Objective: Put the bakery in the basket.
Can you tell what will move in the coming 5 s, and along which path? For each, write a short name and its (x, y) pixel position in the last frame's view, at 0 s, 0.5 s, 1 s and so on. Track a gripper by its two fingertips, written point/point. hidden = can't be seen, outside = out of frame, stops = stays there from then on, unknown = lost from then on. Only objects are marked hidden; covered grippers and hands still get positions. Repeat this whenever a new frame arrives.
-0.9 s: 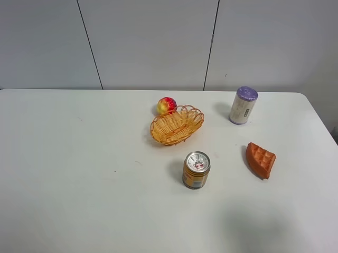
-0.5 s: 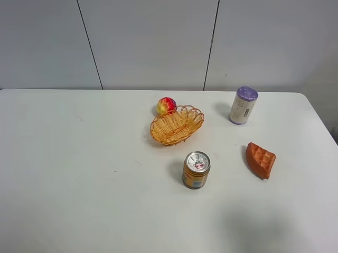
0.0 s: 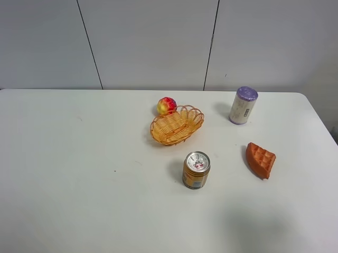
brown waffle wedge: (260, 160) (260, 160) (260, 160) (260, 160) (260, 161) (253, 148) (215, 83) (179, 116) (177, 120) stops
black robot gripper: outside outside (262, 148)/(275, 150) (247, 158)/(258, 158) (243, 164)/(255, 163) (239, 151)/(252, 148) (200, 85)/(215, 86) (165, 118)/(176, 116) (160, 125)/(170, 122) (166, 45)/(182, 46) outside

